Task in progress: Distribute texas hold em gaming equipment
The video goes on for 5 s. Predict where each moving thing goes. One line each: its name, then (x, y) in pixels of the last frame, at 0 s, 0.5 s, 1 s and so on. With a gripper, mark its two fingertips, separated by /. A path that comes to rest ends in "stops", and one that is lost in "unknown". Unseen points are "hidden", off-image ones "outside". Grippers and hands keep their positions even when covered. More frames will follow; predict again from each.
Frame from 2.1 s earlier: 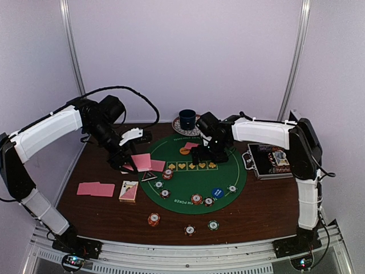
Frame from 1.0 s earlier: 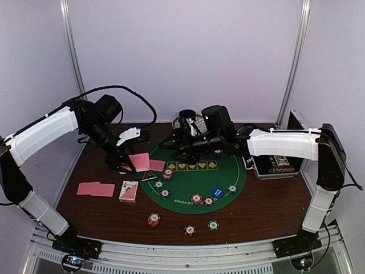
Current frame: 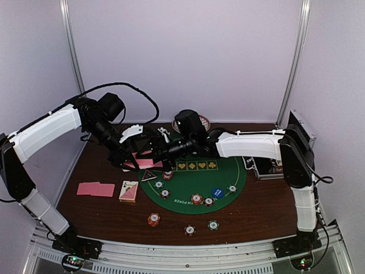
pink-backed playing card: (141, 159) (144, 160) (145, 159) (146, 159) (151, 158) (170, 163) (200, 177) (208, 186) (213, 192) stops
robot's right gripper: (137, 157)/(146, 168) (143, 160)/(149, 168) (146, 159)/(152, 166) (152, 159)/(154, 162) (155, 159)/(155, 159) (181, 158)/(181, 158) (209, 179)/(209, 179) (220, 185)/(226, 187) (197, 160)/(208, 166) (156, 149)/(166, 160) (140, 154)/(149, 165)

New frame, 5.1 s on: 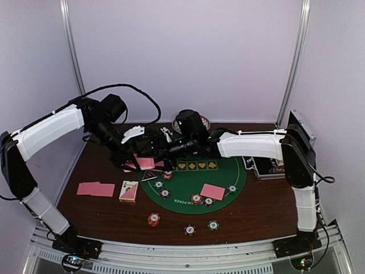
pink-backed playing card: (141, 160) (143, 160) (147, 160) (148, 160) (147, 157) (158, 149) (164, 148) (157, 159) (156, 165) stops
robot's right gripper: (139, 155)/(148, 166) (141, 159)/(147, 168) (149, 157)/(153, 163) (156, 153)/(160, 159) (155, 153)/(156, 155) (170, 146)/(170, 146) (170, 146)/(170, 146) (159, 157)/(159, 157) (159, 154)/(168, 159) (166, 142)/(175, 150) (150, 153)/(159, 162)

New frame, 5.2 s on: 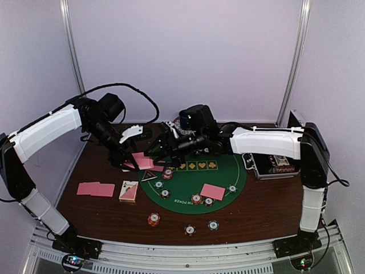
pink-backed playing card: (140, 160) (142, 159) (143, 159) (147, 159) (148, 158) (159, 149) (182, 136) (192, 144) stops
robot's right gripper: (145, 154)/(154, 163) (138, 158)/(147, 168) (137, 160)/(145, 169) (148, 159)/(154, 166) (154, 155)/(157, 159) (160, 149)/(160, 149) (191, 130)/(191, 130) (199, 145)/(199, 145) (199, 143)/(199, 143) (200, 139)/(208, 144) (178, 137)/(190, 146)

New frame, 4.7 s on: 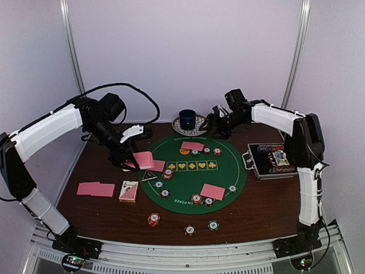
pink-backed playing card: (141, 159) (141, 159) (141, 159) (142, 159) (143, 159) (143, 159) (142, 157) (141, 155) (147, 156) (174, 156) (202, 174)
robot's right gripper: (200, 130)/(210, 137) (159, 148)/(171, 157) (143, 155)/(155, 166) (139, 157)/(149, 168) (148, 157)/(156, 166) (151, 152)/(156, 159) (151, 153)/(153, 157) (148, 153)/(149, 155) (154, 158)/(154, 158) (181, 153)/(181, 153) (216, 174)/(216, 174)

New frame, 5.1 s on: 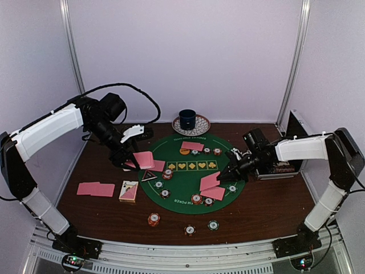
pink-backed playing card: (210, 181) (213, 190) stops
pink-backed playing card: (141, 160) (141, 160) (141, 160) (141, 160) (141, 160) (141, 160) (141, 160) (141, 160) (146, 159) (148, 159) (156, 153)
robot's right gripper: (217, 179)/(217, 179) (223, 189)/(225, 190) (211, 162)/(227, 170) (171, 163)/(191, 170) (163, 151)/(180, 162) (147, 158)/(161, 168) (138, 158)/(150, 169) (140, 160)/(150, 170) (147, 159)/(156, 167) (152, 157)/(154, 160) (163, 152)/(163, 152)

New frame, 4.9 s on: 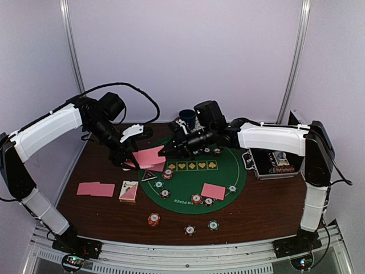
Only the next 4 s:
pink-backed playing card: (152, 156) (184, 134) hidden hidden hidden hidden (180, 167) stops
robot's right gripper: (160, 155)/(160, 155) (189, 134)/(189, 134) (189, 147)/(189, 147) (181, 163)/(181, 163) (182, 170)/(182, 159) (182, 162)/(187, 140) (184, 134)/(204, 120) (164, 133)/(184, 135) (149, 145)/(164, 157)

